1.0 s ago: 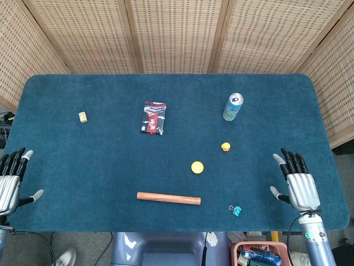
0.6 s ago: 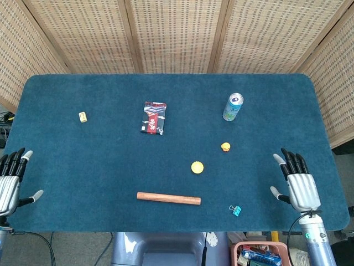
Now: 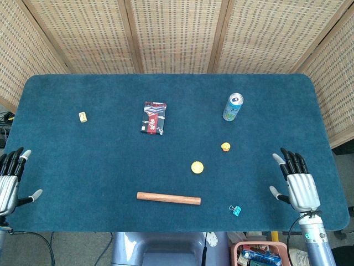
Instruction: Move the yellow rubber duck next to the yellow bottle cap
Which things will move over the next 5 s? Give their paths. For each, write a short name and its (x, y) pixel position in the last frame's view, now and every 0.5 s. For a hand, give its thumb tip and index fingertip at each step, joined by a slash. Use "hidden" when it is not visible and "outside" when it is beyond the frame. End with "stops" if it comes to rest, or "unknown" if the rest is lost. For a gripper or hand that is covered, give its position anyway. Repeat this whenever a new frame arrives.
yellow rubber duck: (226, 147) (226, 147) (226, 147) (226, 147) (226, 147) (226, 147) (227, 148) (226, 150) (220, 159) (208, 171) (198, 168)
right robot hand: (270, 187)/(273, 154) (263, 179)/(264, 151) (238, 157)/(236, 140) (230, 152)/(229, 139) (225, 151)/(224, 139) (225, 152)/(224, 141) (225, 152)/(225, 143) (223, 154)/(223, 145) (218, 164)/(217, 154) (206, 176)/(205, 166) (197, 173)/(196, 163)

